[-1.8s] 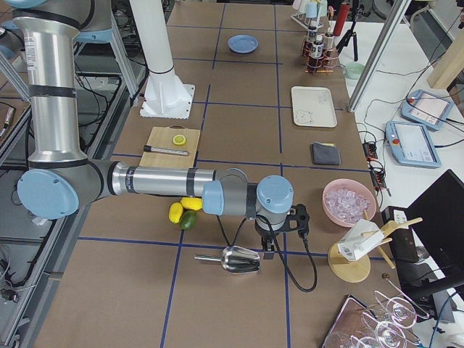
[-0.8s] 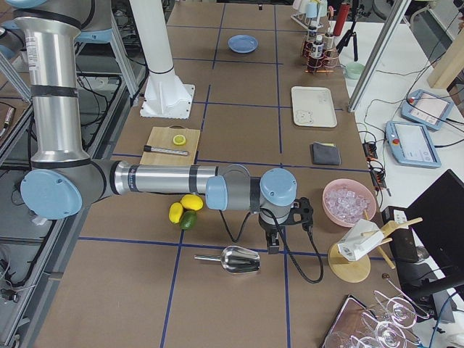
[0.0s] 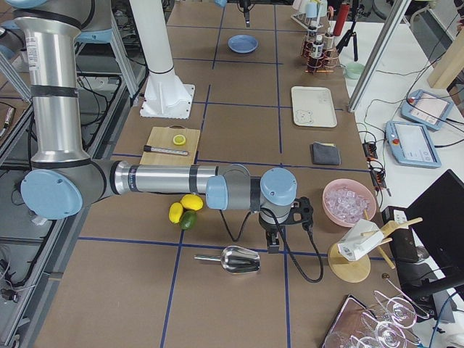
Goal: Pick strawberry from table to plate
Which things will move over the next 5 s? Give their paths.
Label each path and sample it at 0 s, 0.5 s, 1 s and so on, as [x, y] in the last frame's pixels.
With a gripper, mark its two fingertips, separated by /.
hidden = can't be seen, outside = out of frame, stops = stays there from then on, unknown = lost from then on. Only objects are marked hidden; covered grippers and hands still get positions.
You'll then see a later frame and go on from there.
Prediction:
blue plate: [243, 44] [243, 44] [243, 44] [242, 43] [242, 39] [241, 36] [251, 43] [261, 56] [262, 76] [251, 94] [248, 99]
robot's left gripper: [245, 26]/[246, 30] [244, 31]/[245, 36] [243, 34]/[243, 38] [242, 38]/[242, 40] [240, 38]/[240, 39] [239, 30]/[239, 30] [250, 31]/[250, 31] [257, 50]/[257, 50] [256, 73]/[256, 73] [244, 88]/[244, 88] [240, 92]/[241, 93]
robot's right gripper: [269, 219]/[271, 246] [269, 219]/[271, 245] [269, 218]/[272, 244] [270, 217]/[273, 243] [270, 216]/[273, 243] [270, 215]/[272, 241] [276, 204]/[279, 230] [278, 198]/[280, 224] [274, 158]/[272, 180] [265, 140]/[261, 160] [262, 138]/[258, 157]

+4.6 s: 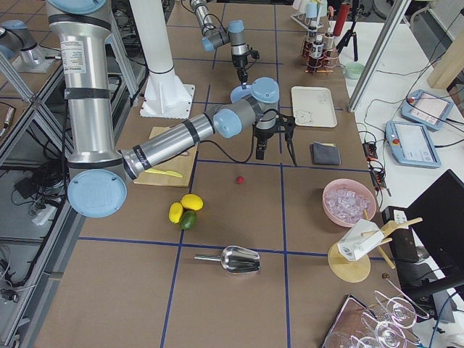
robot's left gripper: [242, 91]/[242, 91] [241, 91]/[242, 92] [243, 88]/[244, 89] [246, 75]/[249, 79] [251, 65]/[255, 68] [256, 61]/[260, 64] [256, 61]/[260, 65] [256, 62]/[260, 65] [258, 60]/[262, 63] [264, 48]/[267, 53] [269, 31]/[270, 37]
robot's right gripper: [264, 139]/[261, 158] [261, 138]/[258, 157] [259, 139]/[256, 157] [251, 148]/[248, 166] [243, 166]/[241, 183] [241, 170]/[241, 186] [241, 172]/[240, 186] [241, 176]/[240, 183] [243, 163]/[243, 169] [252, 119]/[252, 125] [250, 94]/[250, 98]

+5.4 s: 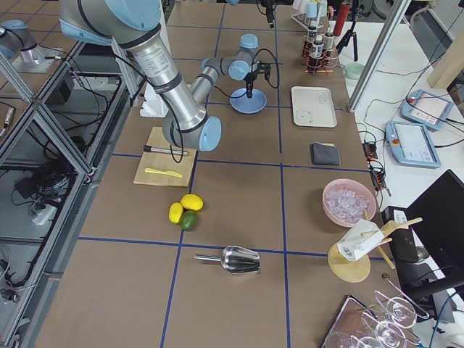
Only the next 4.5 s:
robot's left gripper: [272, 17]/[271, 25] [275, 7]/[273, 15] [274, 4]/[272, 12] outside/[269, 7] outside/[266, 0] outside/[259, 1] outside/[257, 0] outside/[255, 1] stops
robot's right gripper: [249, 94]/[249, 99] [248, 96]/[248, 101] [255, 88]/[254, 98] [262, 86]/[262, 98] [275, 121]/[279, 137] [270, 173]/[276, 195] [264, 202]/[269, 226] [256, 220]/[258, 246] [254, 224]/[256, 251] [254, 224]/[256, 251]

